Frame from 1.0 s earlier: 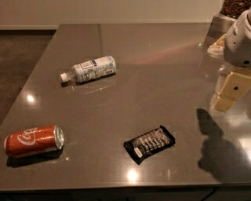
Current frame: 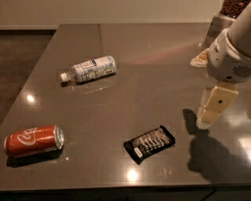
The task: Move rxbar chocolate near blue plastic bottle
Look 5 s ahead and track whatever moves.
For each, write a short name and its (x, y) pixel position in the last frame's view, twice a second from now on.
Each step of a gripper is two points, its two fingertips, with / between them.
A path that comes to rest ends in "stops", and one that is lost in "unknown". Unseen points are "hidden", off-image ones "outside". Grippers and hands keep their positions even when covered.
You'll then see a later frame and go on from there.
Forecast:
black chocolate rxbar: (149, 144) (149, 144) (149, 144) (149, 144) (149, 144) (149, 143) (148, 141) (142, 119) (135, 100) (122, 91) (111, 83)
robot gripper: (202, 126)/(191, 64) (185, 141)/(169, 78) (176, 152)/(158, 90) (171, 161)/(151, 100) (165, 157)/(151, 111) (160, 150)/(152, 122) (158, 147)/(153, 128) (153, 115)/(149, 107) (144, 94)/(142, 90) (130, 85)/(129, 81) (118, 77)/(118, 74)

